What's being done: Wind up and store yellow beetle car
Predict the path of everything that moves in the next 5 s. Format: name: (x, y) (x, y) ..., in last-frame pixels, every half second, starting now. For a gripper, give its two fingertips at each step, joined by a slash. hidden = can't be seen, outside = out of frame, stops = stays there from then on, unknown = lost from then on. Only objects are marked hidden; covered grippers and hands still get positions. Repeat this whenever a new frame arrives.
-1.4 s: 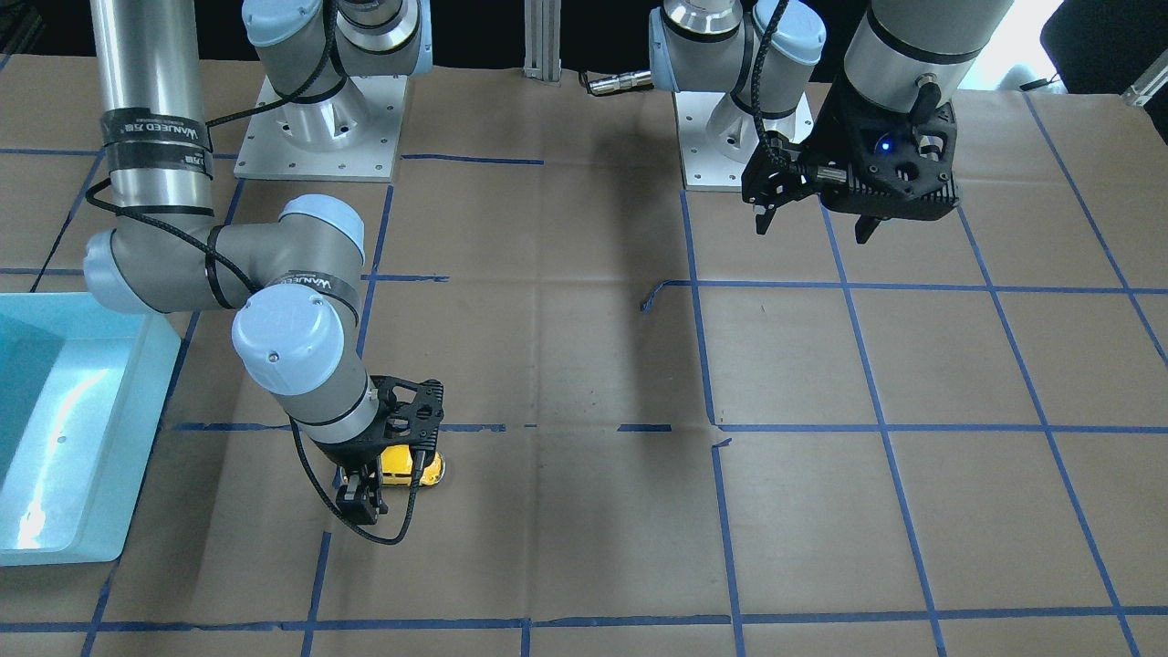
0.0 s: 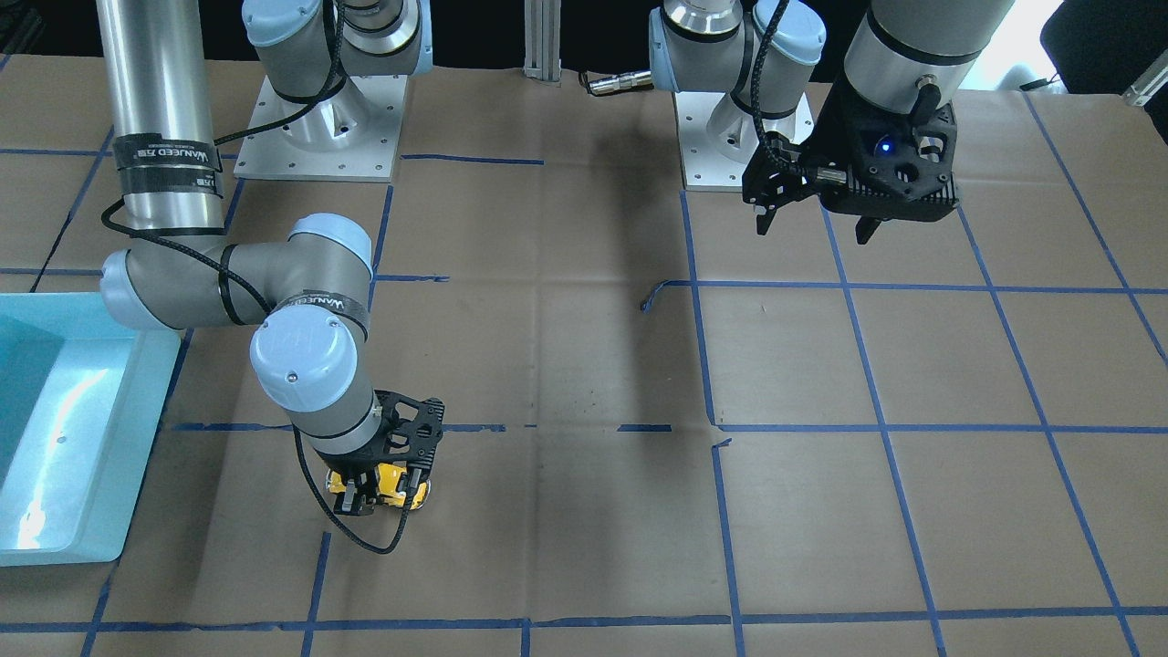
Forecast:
yellow toy beetle car: (378, 484) (319, 478) (233, 460) (80, 410) (16, 386) (20, 384) (55, 389) (71, 394) (83, 399) stops
robot's right gripper: (385, 457)/(374, 498) (365, 466)/(351, 501) (241, 428)/(204, 459) (100, 377)/(49, 397) (28, 366)/outside (22, 391)/outside (68, 386)/(28, 389) (96, 387)/(58, 389) (93, 396)/(54, 398) (82, 392)/(3, 395) (54, 381)/outside

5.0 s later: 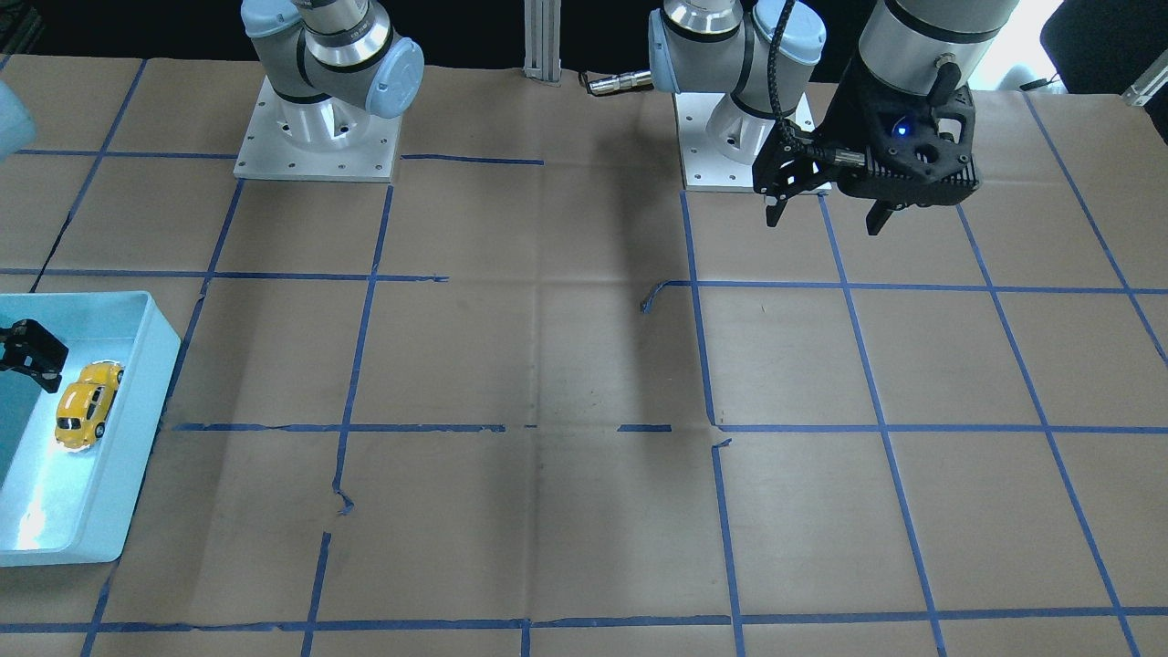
robot's right gripper: (53, 383)/outside (141, 292)/(45, 284) (252, 247)/(158, 236) (265, 250)/(169, 239) (280, 261)/(186, 252) (298, 278)/(205, 270) (319, 277)/(228, 271) (321, 277)/(230, 271) (320, 277)/(229, 271) (318, 280)/(228, 274) (310, 308)/(219, 301)

